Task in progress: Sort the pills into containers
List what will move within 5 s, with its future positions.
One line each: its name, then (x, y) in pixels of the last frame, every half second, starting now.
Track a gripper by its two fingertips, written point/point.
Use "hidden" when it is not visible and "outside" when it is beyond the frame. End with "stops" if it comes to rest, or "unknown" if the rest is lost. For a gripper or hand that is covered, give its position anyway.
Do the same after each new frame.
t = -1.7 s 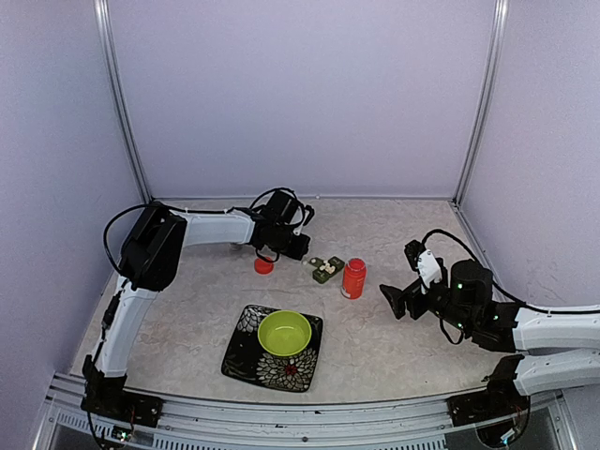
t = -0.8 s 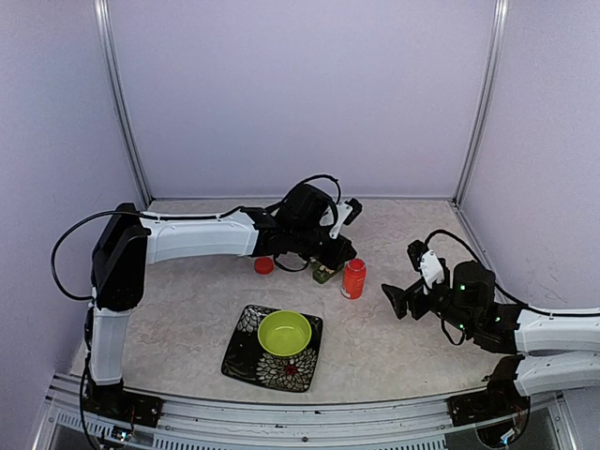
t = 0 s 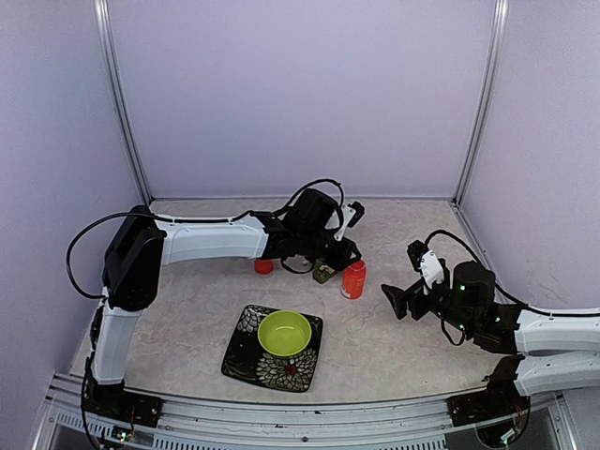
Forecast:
robot's left gripper: (353, 253)/(361, 257) (302, 251)/(310, 253) (312, 249)/(320, 251) (310, 259)/(319, 262) (312, 258)/(317, 260) (313, 257)/(319, 260) (319, 262)/(326, 265) (303, 253)/(311, 255) (301, 258)/(309, 261) stops

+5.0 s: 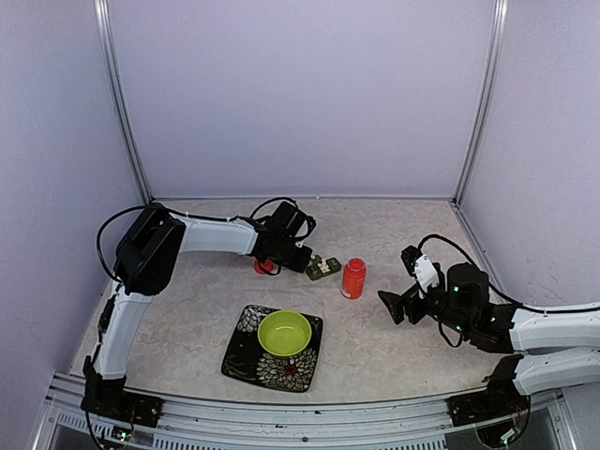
robot's left gripper: (304, 261)/(306, 262) (323, 242)/(325, 243) (351, 258)/(353, 260) (357, 253)/(362, 256) (335, 251)/(343, 255) (318, 259)/(326, 263) (324, 254)/(332, 259) (322, 261)/(329, 265) (322, 262)/(328, 265) (324, 262)/(327, 264) (324, 258)/(326, 259)

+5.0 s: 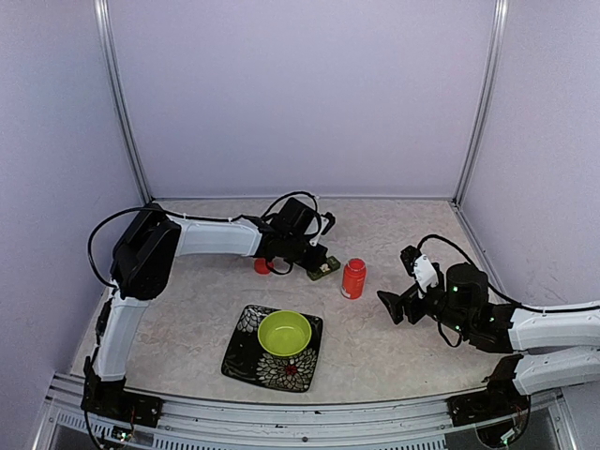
green pill organizer: (323, 268) (323, 268) (323, 268) (323, 268) (323, 268) (323, 267) (323, 266) (322, 263) (329, 251) (342, 242) (351, 237)
small cream pill: (323, 267) (323, 267) (323, 267) (323, 267) (323, 267) (323, 266) (323, 265) (322, 262) (329, 250) (341, 242) (350, 237)
robot's left gripper: (324, 259)/(326, 260) (310, 253)/(316, 256) (293, 264)/(311, 268) (296, 262)/(320, 271) (305, 268)/(324, 277) (310, 270)/(323, 278) (313, 270)/(322, 276) (309, 272)/(318, 278) (317, 253)/(327, 261) (329, 246)/(339, 255) (338, 241)/(348, 251)

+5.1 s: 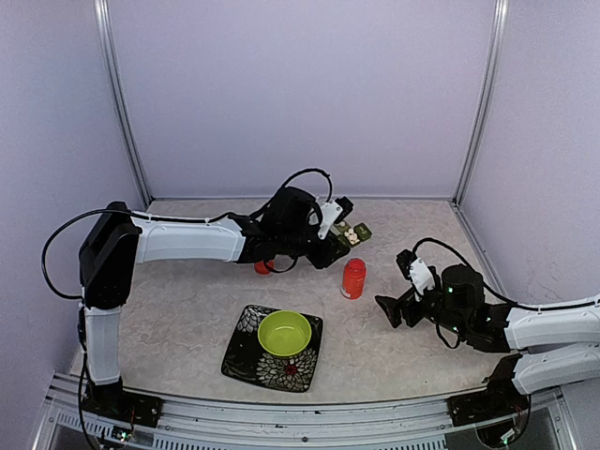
green pill organizer: (353, 236) (354, 244) (354, 245) (353, 248) (351, 253) (353, 255) stops
small cream pill: (352, 236) (353, 244) (353, 245) (352, 248) (349, 253) (351, 256) (355, 258) (356, 260) hidden hidden hidden
robot's left gripper: (339, 240)/(349, 251) (340, 247)/(350, 258) (340, 247)/(349, 258) (336, 252)/(346, 264) (335, 256)/(345, 268) (336, 255)/(346, 267) (339, 256)/(349, 270) (341, 256)/(350, 270) stops

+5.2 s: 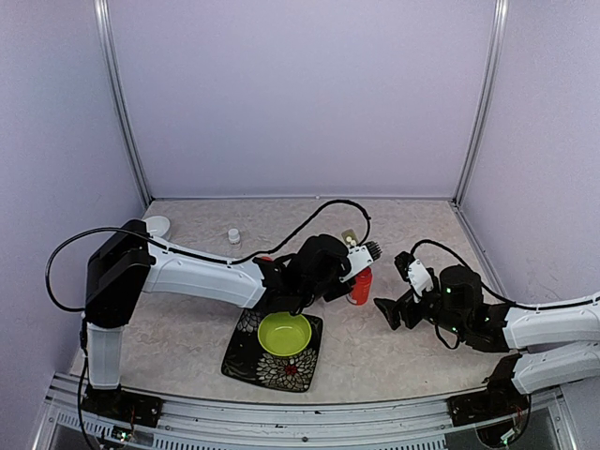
small cream pill: hidden (357, 351) (352, 359) (349, 364) stops

